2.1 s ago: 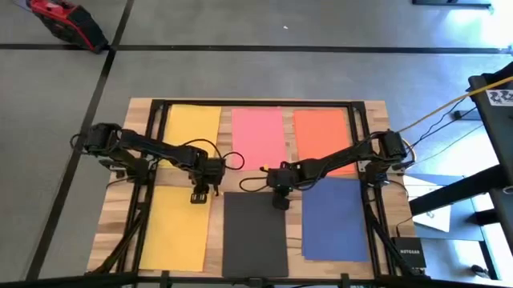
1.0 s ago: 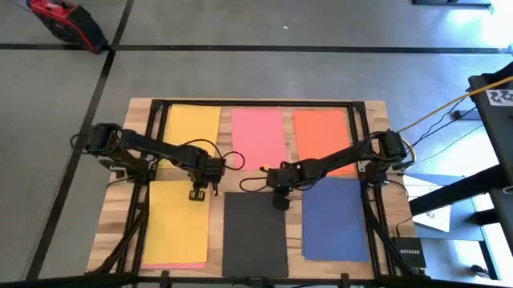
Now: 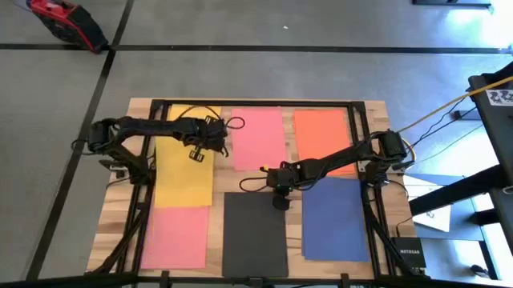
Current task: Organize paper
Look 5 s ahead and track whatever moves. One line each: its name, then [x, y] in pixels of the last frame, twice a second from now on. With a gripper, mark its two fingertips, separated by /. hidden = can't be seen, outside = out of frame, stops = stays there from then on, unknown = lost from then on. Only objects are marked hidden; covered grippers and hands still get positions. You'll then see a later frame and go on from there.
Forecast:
yellow paper sheet: [185, 170] [186, 158] [188, 146] [189, 138] stops
left gripper: [204, 142]/[205, 139] [204, 130]/[205, 128] [204, 119]/[205, 117] [208, 113]/[209, 110] [210, 114]/[211, 111] [215, 122]/[217, 116] [221, 132]/[224, 122] [216, 126]/[218, 116] [211, 122]/[212, 113] [203, 155]/[203, 148] [195, 174]/[194, 169]

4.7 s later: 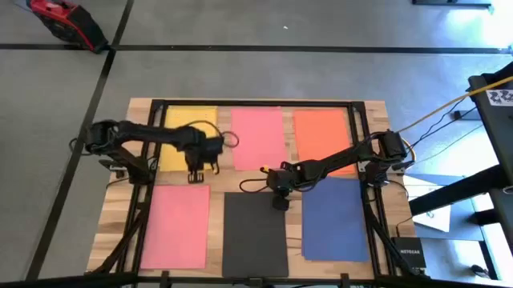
left gripper: [200, 169]/[200, 162] [192, 177]/[191, 174] [191, 175]/[190, 172] [191, 174]/[189, 171] [192, 173]/[191, 170] [198, 173]/[196, 170] [204, 182]/[204, 178] [204, 190]/[204, 185] stops

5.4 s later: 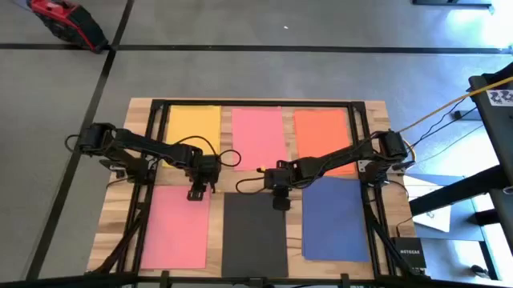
right gripper: [277, 194]/[277, 189] [278, 194]/[279, 183] [279, 193]/[281, 180] [280, 193]/[282, 180] [281, 193]/[283, 179] [281, 193]/[283, 179] [281, 193]/[283, 179] [281, 193]/[283, 179] [281, 193]/[283, 179] [282, 192]/[284, 178] [286, 187]/[287, 172]

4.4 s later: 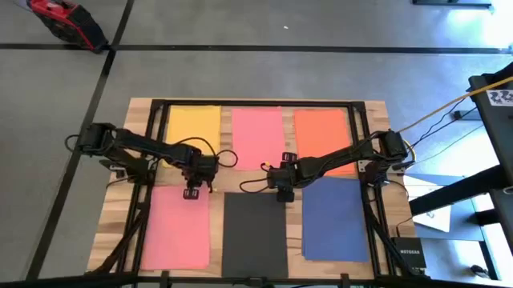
left gripper: [197, 190]/[197, 187] [203, 188]/[203, 185] [207, 186]/[207, 183] [215, 182]/[215, 179] [222, 174]/[223, 171] [219, 164]/[219, 162] stops
right gripper: [281, 193]/[283, 179] [285, 188]/[286, 173] [290, 183]/[294, 168] [273, 178]/[277, 164] [250, 181]/[253, 169] [227, 186]/[229, 176] [221, 186]/[223, 176] [218, 186]/[221, 177] stops

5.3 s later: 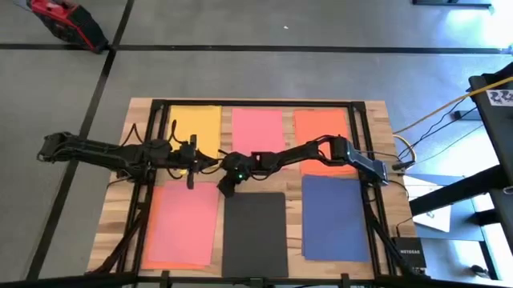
pink paper sheet: [185, 222] [184, 222] [185, 223] [185, 223] [185, 223] [185, 223] [185, 223] [185, 223] [185, 223] [192, 214] [201, 185]
right gripper: [217, 186]/[220, 181] [216, 186]/[218, 182] [219, 186]/[222, 182] [223, 186]/[225, 181] [221, 187]/[224, 181] [219, 189]/[222, 184] [218, 190]/[221, 185] [218, 190]/[220, 186] [219, 190]/[220, 187] [220, 180]/[221, 178] [225, 153]/[226, 151]

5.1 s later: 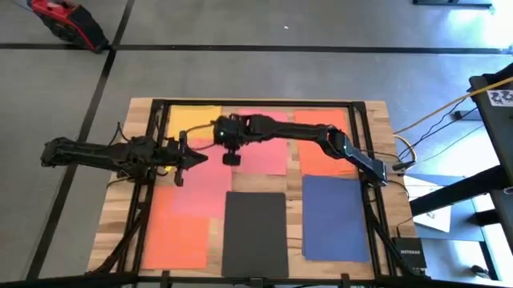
pink paper sheet: [203, 178] [226, 154] [243, 142] [251, 139] [258, 138] [263, 138] [264, 140] stops
left gripper: [208, 159]/[208, 157] [208, 158]/[208, 156] [208, 158]/[208, 156] [208, 158]/[208, 156] [208, 158]/[208, 156] [208, 158]/[208, 156] [208, 158]/[208, 156] [210, 160]/[210, 158] [215, 168]/[215, 165] [217, 170]/[217, 167] [218, 170]/[218, 168]
right gripper: [226, 147]/[227, 145] [248, 127]/[248, 125] [261, 115]/[261, 113] [270, 113]/[271, 111] [277, 113]/[277, 110] [280, 113]/[281, 111] [279, 113]/[279, 111] [277, 114]/[278, 110] [276, 114]/[278, 108] [278, 117]/[280, 109] [273, 129]/[275, 120]

